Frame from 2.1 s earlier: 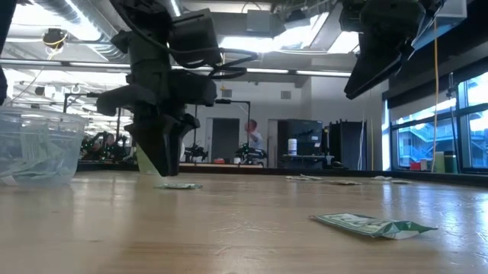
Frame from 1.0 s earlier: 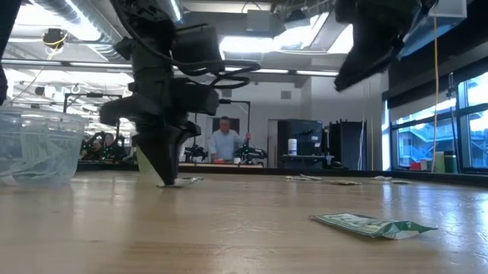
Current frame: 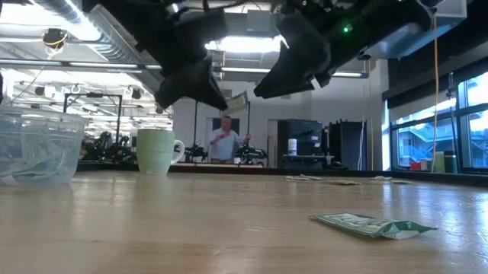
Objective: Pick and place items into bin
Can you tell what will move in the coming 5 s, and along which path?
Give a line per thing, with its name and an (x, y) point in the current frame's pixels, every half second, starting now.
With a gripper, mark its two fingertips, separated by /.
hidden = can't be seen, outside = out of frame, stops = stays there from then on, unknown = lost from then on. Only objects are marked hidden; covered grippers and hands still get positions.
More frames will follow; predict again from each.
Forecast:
green and white packet: (235, 104) (241, 88) (243, 84) (246, 85) (307, 77) (391, 72) hidden hidden hidden hidden hidden
robot's left gripper: (224, 106)/(224, 106) (234, 82)/(234, 82) (233, 81)/(233, 81) (234, 81)/(234, 85) (209, 88)/(210, 93) (212, 100)/(211, 102) (213, 104)/(212, 104) (213, 104)/(212, 104) (213, 104)/(212, 104) (223, 95)/(220, 93) (249, 35)/(231, 26)
robot's right gripper: (255, 93)/(262, 95) (247, 82)/(254, 85) (246, 78)/(249, 80) (248, 79)/(248, 79) (291, 75)/(291, 75) (477, 64)/(477, 65) outside outside outside outside outside

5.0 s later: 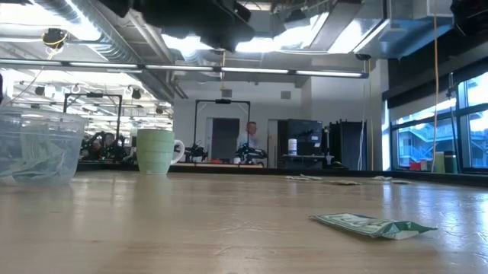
green and white packet: (373, 226) (373, 226) (373, 226) (380, 227) (375, 216) (347, 169) (323, 128) (316, 111) (309, 94) (307, 91) (307, 91)
robot's left gripper: (249, 35)/(231, 26) (308, 80)/(288, 75) (345, 157)/(333, 162) (336, 207)/(322, 215) (318, 225)/(314, 227) (306, 205)/(306, 205) (305, 117)/(305, 117) (295, 91)/(295, 91) (295, 90)/(295, 90) (295, 90)/(295, 90) (297, 87)/(297, 88)
robot's right gripper: outside outside outside outside outside (454, 59)/(455, 73) outside/(378, 1) (329, 67)/(334, 74) (309, 76)/(317, 84) (307, 79)/(312, 86) (309, 82)/(310, 83)

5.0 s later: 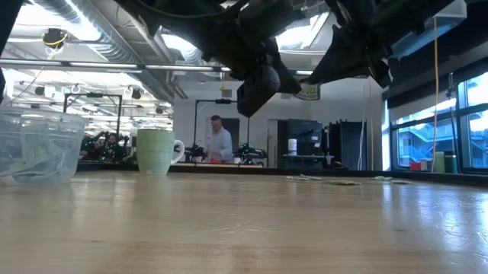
robot's left gripper: (297, 87)/(297, 88) (269, 113)/(270, 121) (273, 150)/(272, 151) (287, 135)/(285, 133) (286, 136)/(284, 134) (286, 136)/(284, 134) (286, 136)/(284, 134) (286, 136)/(284, 134) (286, 136)/(284, 134) (268, 132)/(266, 131) (242, 79)/(239, 75)
robot's right gripper: (309, 82)/(310, 83) (318, 75)/(318, 75) (456, 78)/(456, 78) outside outside outside outside outside outside (486, 101)/outside (387, 109)/(389, 110)

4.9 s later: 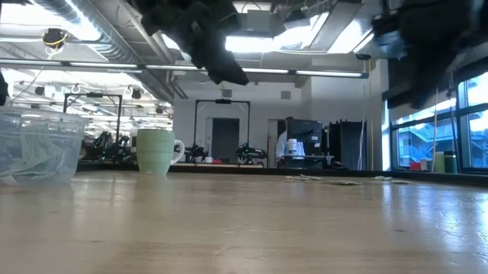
green and white packet: (342, 183) (342, 183) (342, 183) (342, 183) (342, 183) (342, 182) (340, 177) (312, 146) (265, 101) (242, 97) (218, 93)
robot's left gripper: (245, 81)/(243, 77) (208, 75)/(205, 70) (179, 46)/(174, 41) (181, 42)/(177, 38) (180, 43)/(176, 38) (180, 43)/(176, 38) (180, 43)/(177, 38) (185, 52)/(180, 53) (210, 70)/(204, 80) (219, 80)/(210, 97) (220, 81)/(212, 96)
robot's right gripper: (413, 109)/(415, 109) (342, 115)/(345, 116) (344, 152)/(347, 153) (355, 171)/(359, 172) (346, 170)/(350, 170) (350, 181)/(355, 181) (353, 186)/(353, 186) (326, 159)/(326, 159) (265, 96)/(266, 96) (246, 103)/(247, 103) (224, 99)/(224, 100)

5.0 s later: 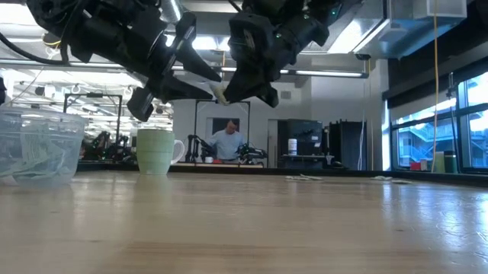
green and white packet: (218, 93) (218, 91) (216, 91) (193, 83) (99, 77) (64, 95) (50, 123) (42, 151) stops
robot's left gripper: (220, 81)/(212, 96) (216, 86)/(214, 90) (213, 94)/(213, 94) (200, 79)/(200, 79) (112, 57)/(112, 57) (58, 74)/(58, 74) (41, 116)/(40, 116) (69, 94)/(64, 89) (122, 64)/(119, 60) (129, 67)/(127, 64) (129, 67)/(127, 65)
robot's right gripper: (224, 99)/(224, 100) (223, 98)/(224, 99) (227, 99)/(228, 102) (266, 132)/(274, 134) (272, 135)/(280, 136) (274, 136)/(282, 137) (276, 137)/(282, 137) (292, 142)/(297, 142) (296, 153)/(305, 152) (303, 177)/(309, 176) (306, 177)/(307, 176)

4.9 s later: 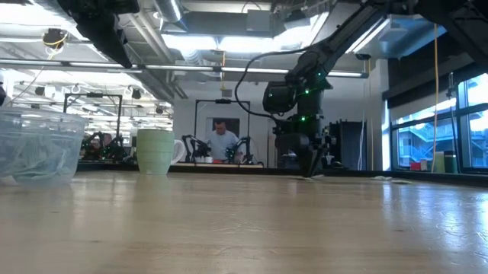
green and white packet: (313, 177) (312, 177) (312, 177) (312, 173) (311, 168) (305, 157) (273, 121) (246, 90) (238, 86) (230, 81) (224, 78)
robot's left gripper: (129, 67)/(127, 65) (129, 67)/(127, 65) (129, 67)/(127, 65) (129, 67)/(127, 65) (129, 68)/(127, 65) (131, 67)/(129, 64) (183, 55)/(178, 59) (212, 72)/(207, 79) (218, 66)/(214, 71) (218, 66)/(216, 68) (212, 76)/(212, 76)
robot's right gripper: (305, 177)/(308, 176) (307, 176)/(307, 176) (307, 176)/(309, 176) (306, 177)/(311, 176) (312, 186)/(312, 186) (305, 159)/(305, 159) (266, 117)/(266, 117) (236, 83)/(236, 83) (223, 66)/(223, 66) (220, 62)/(220, 62) (235, 77)/(235, 78)

